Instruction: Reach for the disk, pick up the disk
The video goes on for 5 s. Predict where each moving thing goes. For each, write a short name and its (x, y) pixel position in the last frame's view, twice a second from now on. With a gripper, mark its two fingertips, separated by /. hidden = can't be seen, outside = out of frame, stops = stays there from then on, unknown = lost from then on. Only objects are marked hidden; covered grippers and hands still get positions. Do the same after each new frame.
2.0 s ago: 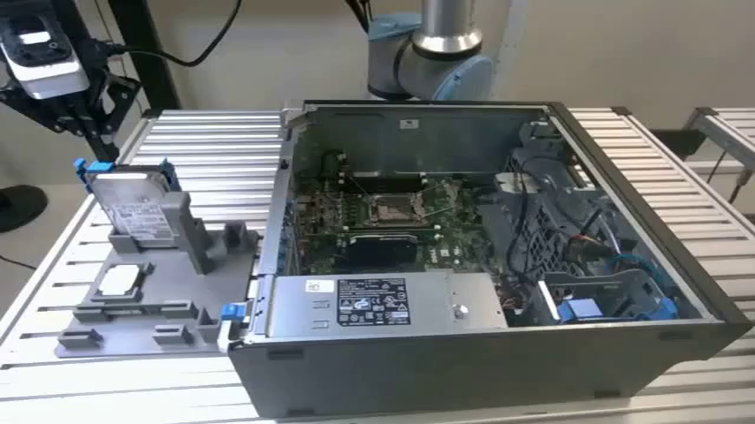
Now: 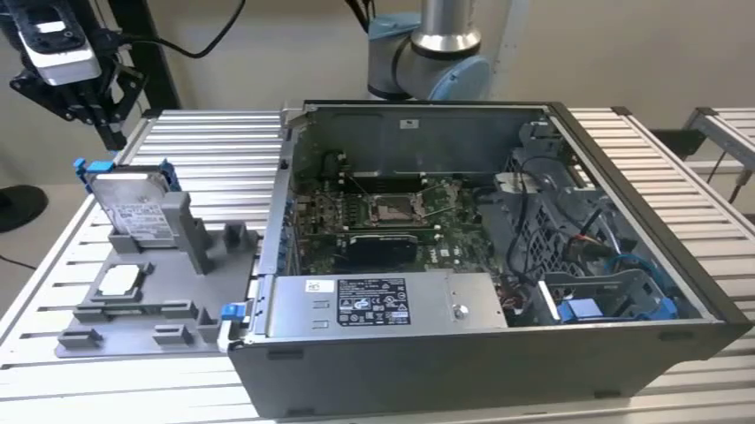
gripper: (119, 149)/(119, 149) (115, 142)/(115, 142) (105, 143)/(105, 143) (92, 143)/(92, 143) stops

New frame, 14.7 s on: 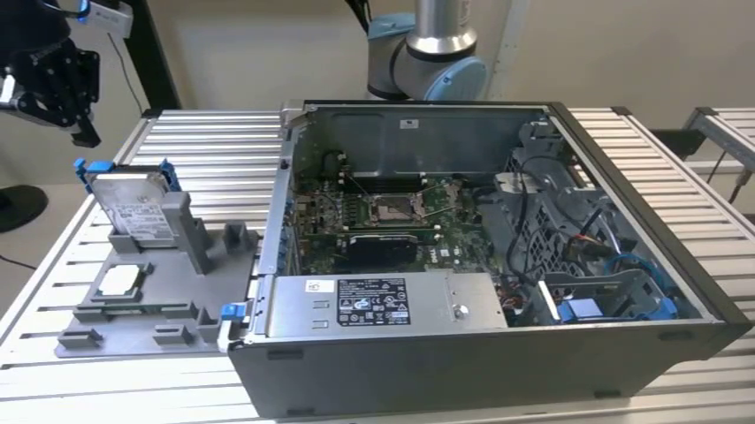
gripper: (91, 145)/(91, 145) (91, 145)/(91, 145) (92, 145)/(92, 145) (92, 145)/(92, 145) (93, 145)/(93, 145) (95, 148)/(95, 148) (98, 154)/(98, 154) (113, 130)/(76, 174) (116, 136)/(80, 180) (119, 142)/(85, 186) (121, 147)/(89, 192)

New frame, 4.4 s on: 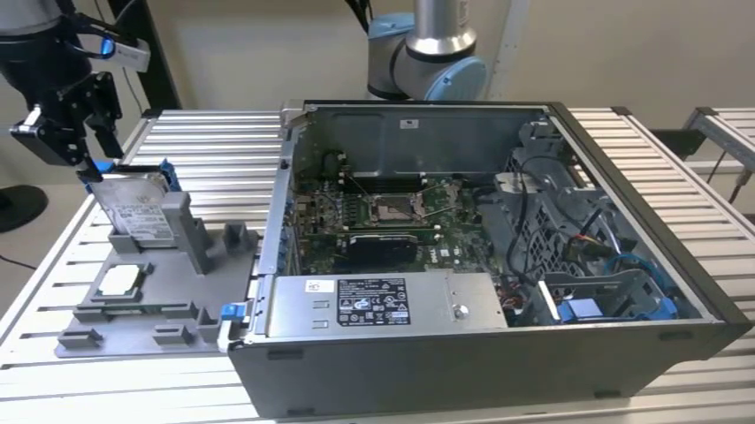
gripper: (118, 141)/(84, 185) (120, 146)/(88, 191) (123, 152)/(92, 196) (125, 157)/(96, 202) (128, 162)/(99, 207) (130, 168)/(103, 212) (132, 172)/(106, 217) (133, 175)/(108, 220) (135, 178)/(110, 223) (136, 181)/(112, 225) (128, 209)/(128, 209)

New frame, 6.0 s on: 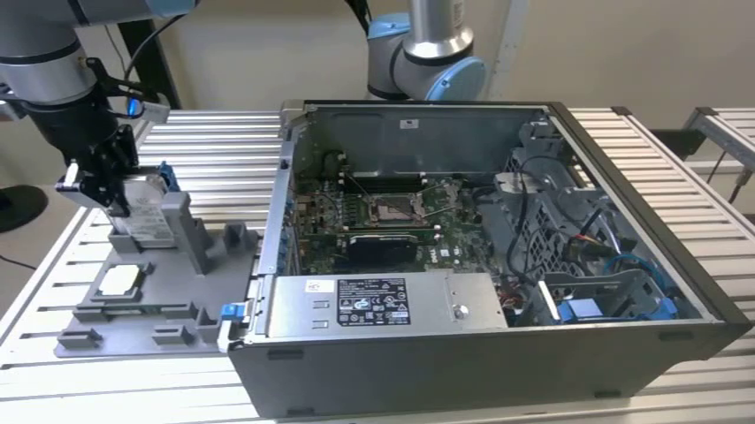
hard disk in blue caddy: (136, 205) (136, 205) (135, 203) (133, 199) (133, 197) (132, 195) (131, 192) (129, 188) (128, 185) (126, 182) (124, 178)
gripper: (128, 209)/(128, 209) (128, 208)/(128, 208) (127, 206)/(127, 206) (124, 201)/(124, 201) (123, 200)/(123, 200) (122, 198)/(122, 198) (120, 195)/(120, 195) (118, 191)/(118, 191) (116, 187)/(116, 187) (114, 183)/(114, 183) (111, 179)/(111, 179)

